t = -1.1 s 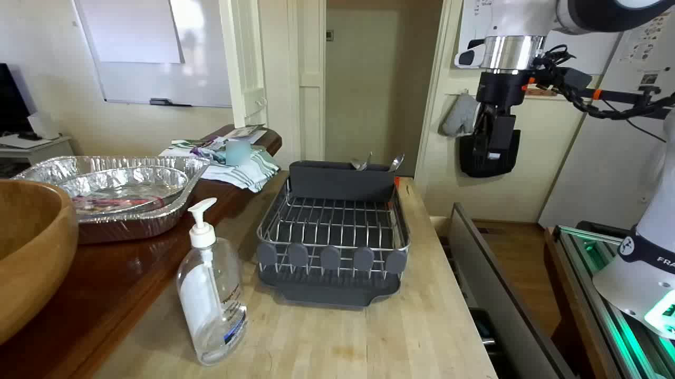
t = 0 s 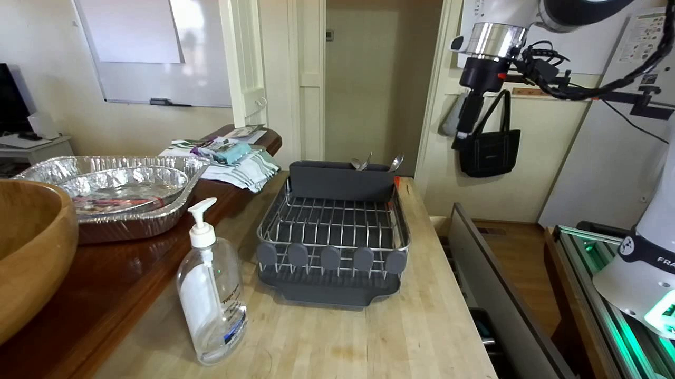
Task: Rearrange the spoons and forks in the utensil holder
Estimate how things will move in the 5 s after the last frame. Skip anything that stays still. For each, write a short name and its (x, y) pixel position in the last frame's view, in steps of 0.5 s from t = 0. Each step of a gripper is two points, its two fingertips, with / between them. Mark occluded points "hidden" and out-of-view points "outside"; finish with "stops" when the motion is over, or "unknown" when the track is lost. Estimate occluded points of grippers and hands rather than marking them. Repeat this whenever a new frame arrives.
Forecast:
silver fork: (361, 172) (361, 172) (361, 172) (361, 172) (361, 172) (360, 171) (352, 169) (344, 167) (336, 163) (329, 159) (328, 160)
gripper: (455, 143)/(450, 152) (425, 132)/(411, 134) (399, 134)/(380, 134) (390, 146)/(369, 147) (382, 156)/(360, 156) (370, 159)/(348, 159) (368, 155)/(345, 154) (359, 155)/(336, 153) (345, 151)/(322, 149) (335, 145)/(312, 142) (331, 140)/(308, 137)

